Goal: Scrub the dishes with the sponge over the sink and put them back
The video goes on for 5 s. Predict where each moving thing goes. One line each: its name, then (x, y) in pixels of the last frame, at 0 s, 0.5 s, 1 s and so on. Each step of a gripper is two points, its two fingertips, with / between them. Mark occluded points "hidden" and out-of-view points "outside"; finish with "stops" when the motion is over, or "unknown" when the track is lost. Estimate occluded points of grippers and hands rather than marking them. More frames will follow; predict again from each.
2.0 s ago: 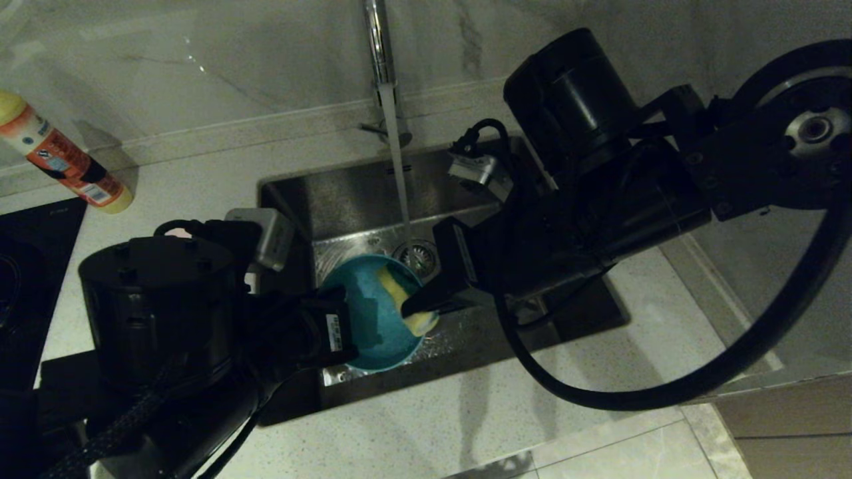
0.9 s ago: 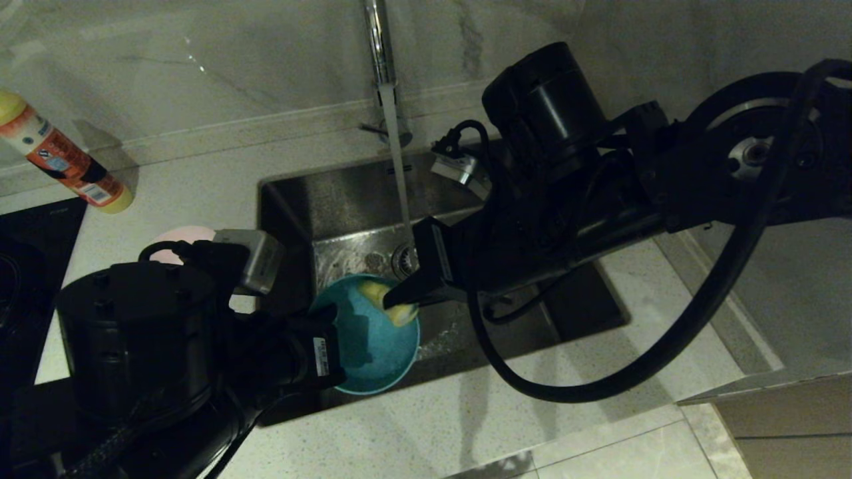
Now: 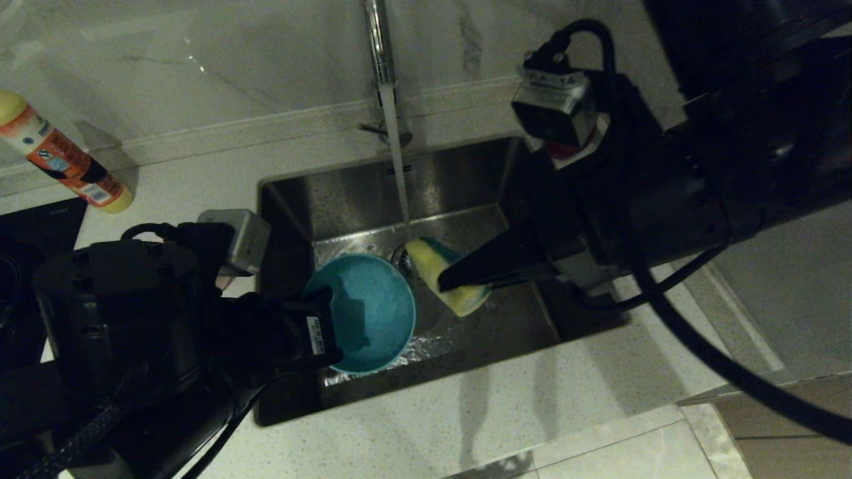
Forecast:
teal bowl: (357, 314) (359, 295) (375, 286) (391, 277) (388, 263) (395, 253) (395, 258) (389, 261) stops
yellow and green sponge: (449, 277) (567, 246) (617, 270) (658, 297) (650, 304) (657, 305) (660, 312) (660, 316) stops
robot's left gripper: (321, 292)/(324, 292) (323, 282)/(326, 282) (345, 288)/(347, 288) (355, 276)/(357, 276) (354, 266)/(356, 266) (363, 254)/(365, 254) (363, 259)/(364, 258) (351, 265)/(353, 265) (346, 267)/(348, 267) (349, 259)/(351, 258) (352, 263)/(353, 262)
robot's right gripper: (440, 293)/(441, 293) (563, 263)/(564, 264) (646, 309)/(646, 309) (664, 327)/(664, 328) (653, 334)/(653, 334) (659, 332)/(659, 333) (664, 341)/(664, 341) (664, 347)/(664, 347) (666, 349)/(667, 349) (664, 353)/(664, 353) (658, 346)/(658, 346)

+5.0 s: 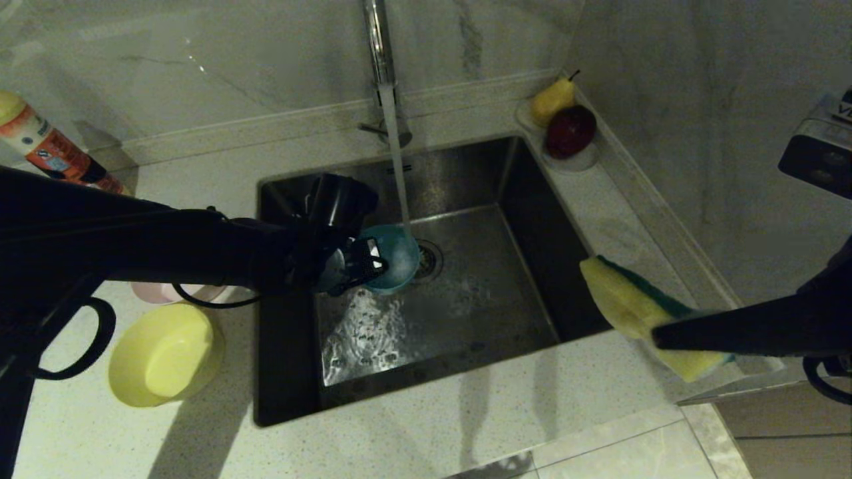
teal bowl: (385, 259) (383, 262) (361, 221) (336, 179) (309, 134) (281, 85) (253, 36) (258, 54) (275, 116) (232, 162) (99, 169)
yellow and green sponge: (655, 318) (655, 327) (657, 326) (652, 328) (646, 330) (642, 329) (638, 329) (639, 333) (639, 339) (635, 343) (630, 345)
robot's left gripper: (352, 263)/(353, 262) (348, 267)/(350, 266) (327, 225)/(328, 225) (300, 178)/(302, 178) (266, 121)/(268, 121) (240, 64)/(242, 63) (202, 12)/(204, 12) (196, 14)/(199, 14) (248, 133)/(251, 133) (214, 156)/(216, 155) (38, 185)/(40, 184)
robot's right gripper: (658, 346)/(658, 346) (659, 355)/(659, 355) (658, 356)/(659, 356) (656, 355)/(656, 356) (641, 353)/(641, 353) (640, 353)/(640, 353) (639, 356)/(640, 356) (640, 361)/(641, 361) (641, 368)/(641, 368) (637, 367)/(637, 368) (629, 364)/(630, 364)

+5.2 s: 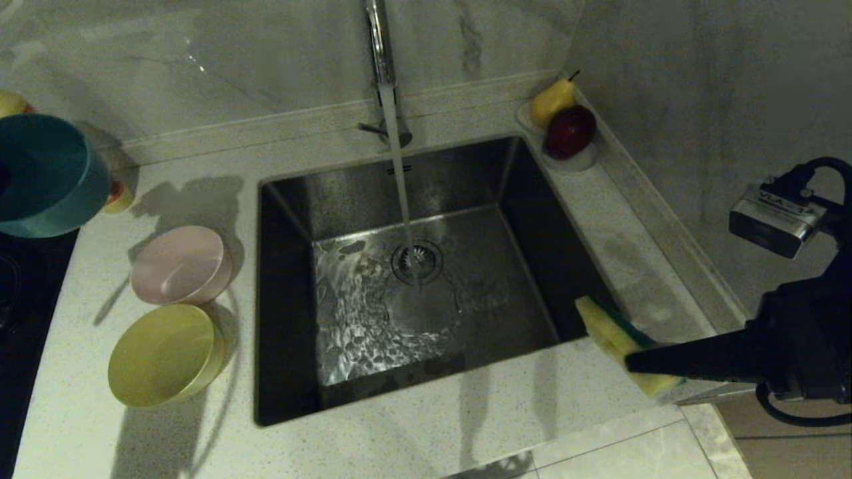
teal bowl: (40, 176) (8, 230) (4, 241) (1, 255) (1, 262) stops
yellow and green sponge: (630, 346) (631, 354) (627, 369) (626, 379) (628, 379) (624, 375) (621, 376) (629, 375) (646, 369) (648, 366) (640, 355)
robot's left gripper: outside outside outside outside outside outside outside outside outside (48, 301)/(61, 293) (66, 292)/(116, 261)
robot's right gripper: (630, 370)/(631, 370) (633, 377)/(633, 377) (630, 394)/(631, 394) (630, 405)/(631, 406) (631, 405)/(632, 405) (630, 403)/(631, 403) (624, 403)/(624, 403) (632, 403)/(633, 404) (651, 396)/(651, 397) (656, 390)/(656, 391) (637, 377)/(638, 377)

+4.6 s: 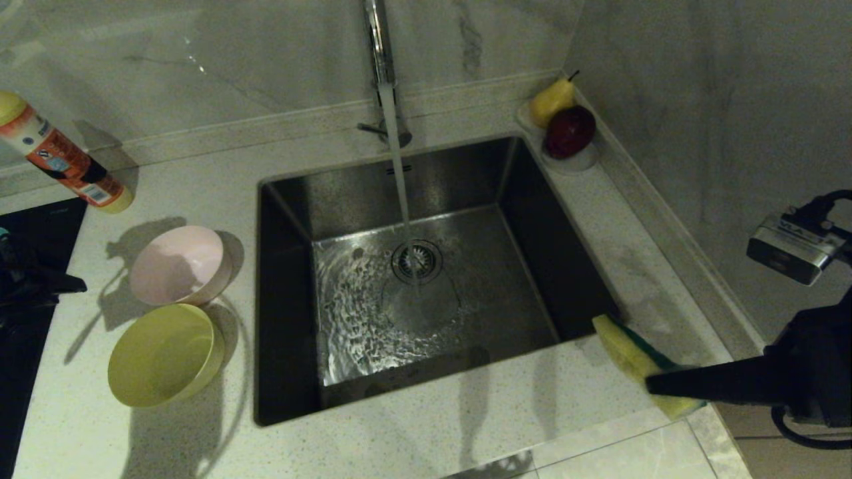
pink bowl: (182, 266) (182, 266) (182, 266) (182, 266) (178, 265) (172, 260) (142, 246) (128, 179) (213, 151) (322, 175) (373, 204)
yellow and green sponge: (648, 366) (638, 352) (640, 334) (646, 331) (650, 327) (653, 325) (663, 326) (672, 336) (666, 342) (653, 346) (650, 353)
robot's left gripper: (52, 298)/(77, 284) (70, 291)/(125, 258) (92, 280)/(156, 244) (96, 297)/(165, 259) (101, 304)/(170, 267) (118, 295)/(153, 276) (109, 267)/(110, 266) (80, 202)/(81, 201) (185, 167)/(186, 166) (295, 197)/(296, 197) (341, 221)/(342, 220)
robot's right gripper: (651, 389)/(651, 389) (639, 373)/(640, 373) (643, 356)/(643, 356) (649, 351)/(649, 351) (651, 348)/(651, 348) (655, 345)/(656, 346) (665, 350)/(665, 351) (679, 361)/(679, 362) (670, 367)/(670, 367) (654, 366)/(654, 366) (653, 381)/(654, 381)

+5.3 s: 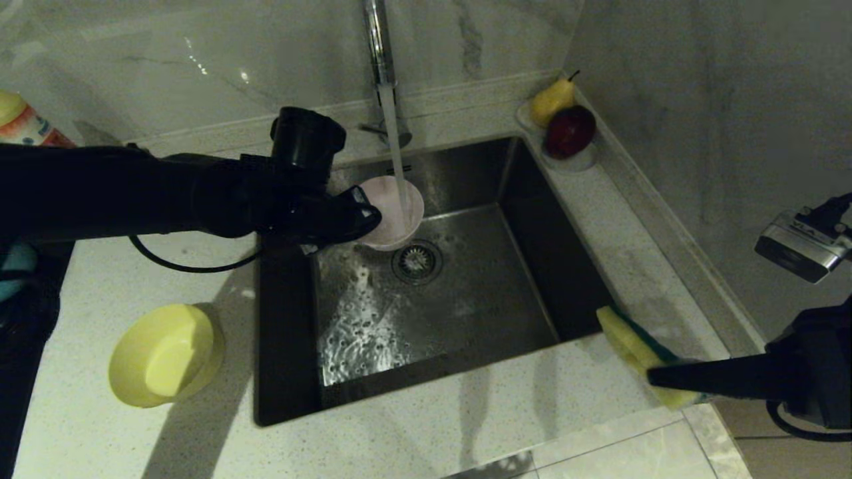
pink bowl: (387, 213) (383, 221) (372, 222) (320, 171) (267, 89) (241, 35) (265, 103) (291, 222) (311, 319) (340, 329) (359, 334)
yellow and green sponge: (650, 357) (650, 363) (652, 369) (658, 376) (657, 375) (655, 375) (672, 368) (687, 362) (626, 365) (492, 345) (432, 334)
robot's left gripper: (354, 227)/(355, 226) (361, 239)/(362, 238) (336, 235)/(337, 234) (282, 177)/(283, 176) (222, 81)/(224, 80) outside (221, 88)/(223, 88) (260, 241)/(261, 241) (284, 307)/(285, 307) (311, 301)/(312, 301) (333, 303)/(334, 303)
robot's right gripper: (652, 382)/(653, 382) (648, 382)/(648, 383) (656, 398)/(657, 398) (666, 407)/(666, 407) (661, 401)/(662, 401) (658, 401)/(658, 401) (673, 395)/(674, 395) (730, 385)/(728, 385) (631, 385)/(629, 385) (486, 369)/(487, 369) (407, 366)/(408, 366)

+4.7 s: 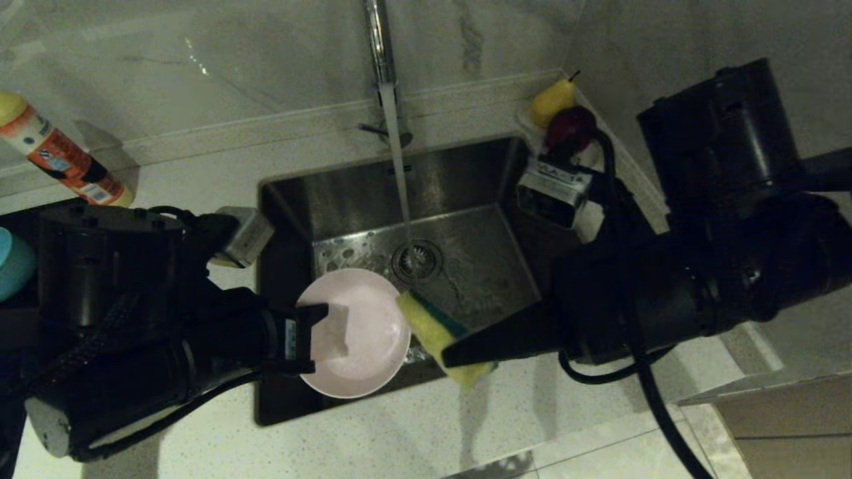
pink bowl: (350, 333) (364, 335) (378, 337) (382, 341) (380, 347) (379, 345) (376, 326) (374, 315) stops
yellow and green sponge: (447, 338) (425, 331) (402, 325) (393, 321) (395, 320) (401, 316) (400, 342) (386, 352) (386, 350) (388, 347) (406, 325)
robot's left gripper: (320, 309)/(321, 309) (335, 295)/(336, 295) (349, 304)/(350, 304) (350, 304)/(351, 305) (348, 315)/(350, 316) (347, 313)/(348, 313) (340, 295)/(342, 296) (341, 286)/(342, 286) (339, 283)/(341, 283) stops
robot's right gripper: (446, 366)/(447, 366) (402, 362)/(403, 362) (390, 347)/(391, 347) (390, 335)/(391, 335) (395, 322)/(397, 322) (394, 318)/(396, 318) (395, 363)/(397, 363) (376, 376)/(378, 376) (359, 379)/(361, 379) (383, 374)/(384, 374) (417, 350)/(418, 350)

